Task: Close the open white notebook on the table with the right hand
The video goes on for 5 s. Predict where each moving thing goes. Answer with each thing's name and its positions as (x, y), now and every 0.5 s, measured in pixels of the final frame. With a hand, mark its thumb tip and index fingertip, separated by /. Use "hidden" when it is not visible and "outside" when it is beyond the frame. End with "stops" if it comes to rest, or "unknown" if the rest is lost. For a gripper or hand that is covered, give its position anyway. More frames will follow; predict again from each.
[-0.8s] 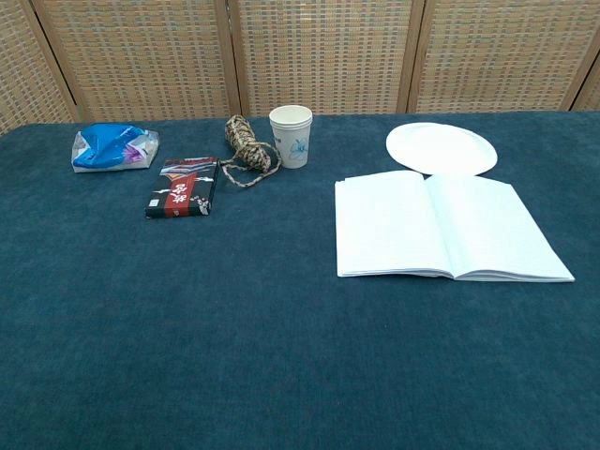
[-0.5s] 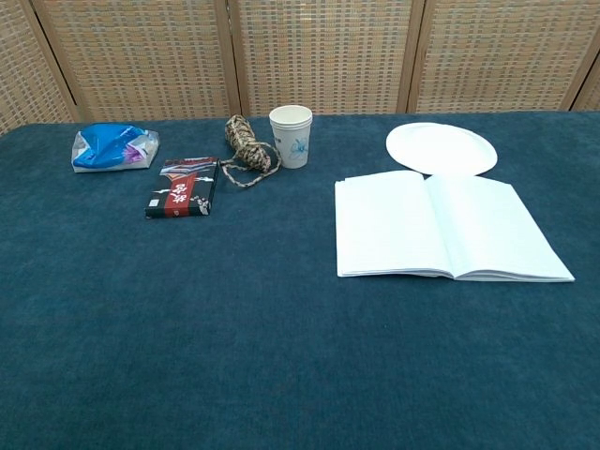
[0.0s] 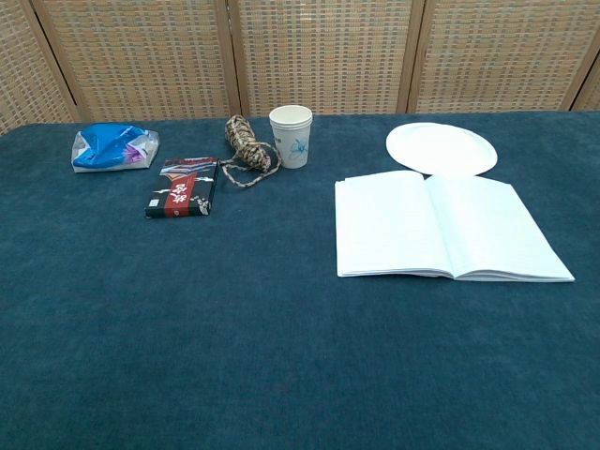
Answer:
white notebook with yellow spine: (447, 228) (447, 228) (447, 228) (447, 228) (447, 228) (447, 228) (447, 228) (447, 225) (450, 213) (470, 205) (494, 202)
silver five-fingered robot hand: outside outside (565, 226)/(521, 119) (433, 247)/(401, 150) (412, 266)/(382, 174) (395, 280)/(367, 192) (389, 280)/(362, 193) (386, 271)/(360, 192) (391, 241)/(370, 180) (421, 223)/(408, 161) (472, 203)/(467, 130)

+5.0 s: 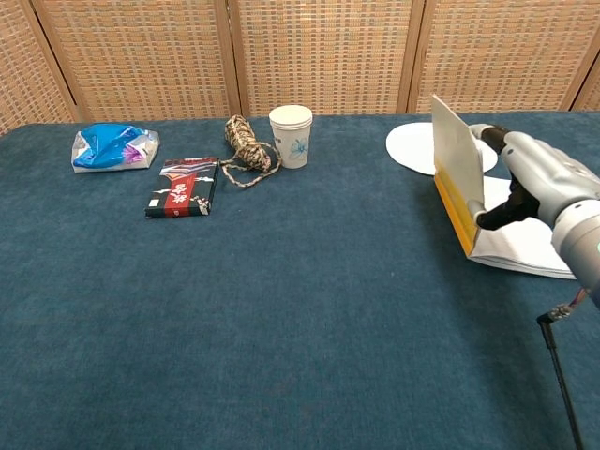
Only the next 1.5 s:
white notebook with yellow spine: (494, 202) (507, 211) (509, 223) (509, 223)
silver five-fingered robot hand: (472, 203)/(467, 130) (528, 202)/(523, 118) (571, 241)/(548, 129) outside

